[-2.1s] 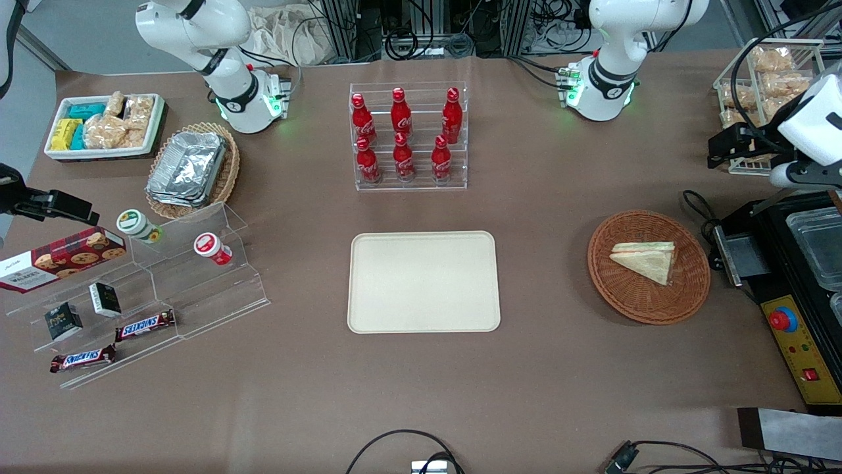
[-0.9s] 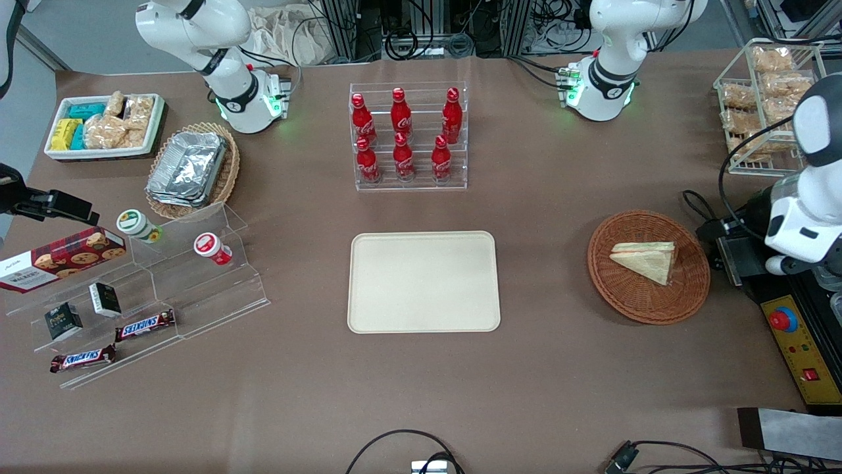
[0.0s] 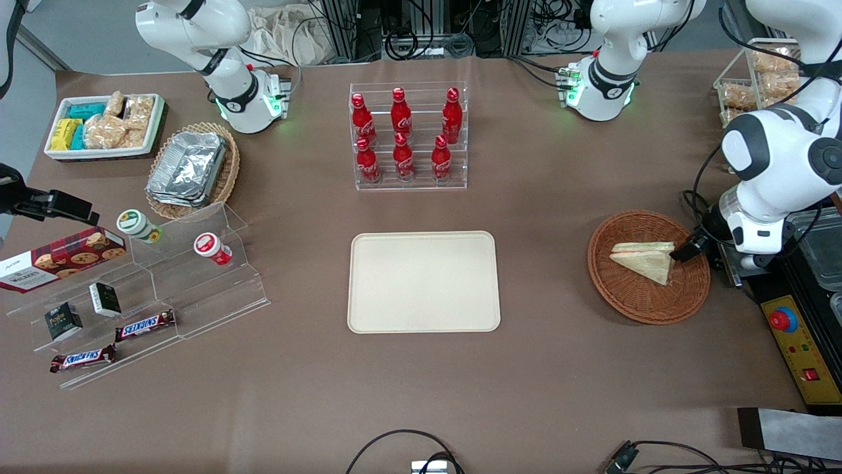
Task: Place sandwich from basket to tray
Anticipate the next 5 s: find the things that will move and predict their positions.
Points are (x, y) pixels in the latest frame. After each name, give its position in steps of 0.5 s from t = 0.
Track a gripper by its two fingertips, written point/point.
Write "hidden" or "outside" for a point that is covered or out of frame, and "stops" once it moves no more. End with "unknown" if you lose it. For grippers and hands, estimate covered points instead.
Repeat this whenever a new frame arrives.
wrapped triangular sandwich: (646, 259) (646, 259) (646, 259) (646, 259) (644, 259) (641, 255) (627, 245) (596, 238) (560, 237) (516, 243) (488, 259)
gripper: (674, 256)/(696, 232) (665, 258)/(683, 234) (660, 263)/(676, 238) (653, 266)/(668, 242) (652, 261)/(658, 251) (651, 257)/(655, 252) (650, 239)/(655, 236) (611, 234)/(618, 233) (558, 222)/(566, 223) (517, 226)/(525, 227) (486, 243)/(493, 244)

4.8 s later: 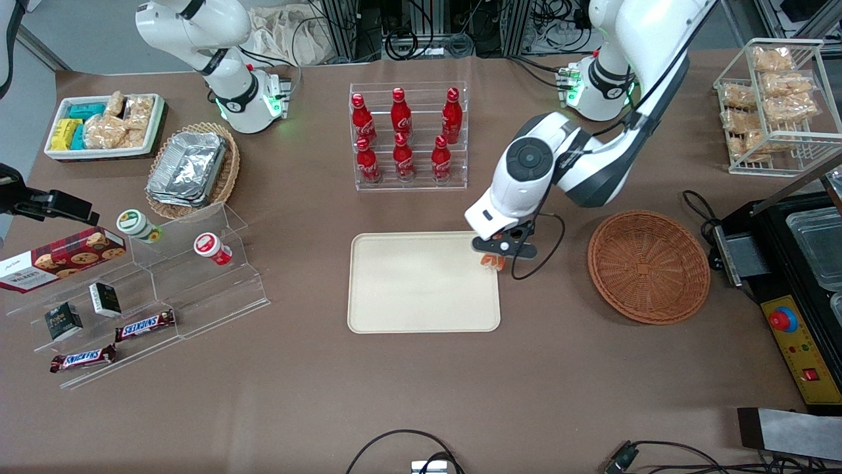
wrapped triangular sandwich: (493, 254) (479, 266) hidden hidden hidden hidden (470, 266) stops
gripper: (494, 237)/(501, 238) (479, 251)/(486, 252) (471, 259)/(478, 261) (472, 265)/(479, 266) (462, 264)/(476, 267) (456, 271)/(489, 273) (486, 277)/(526, 275) (533, 278)/(579, 269) (596, 273)/(646, 263) (650, 263)/(704, 256) (723, 231)/(784, 230)

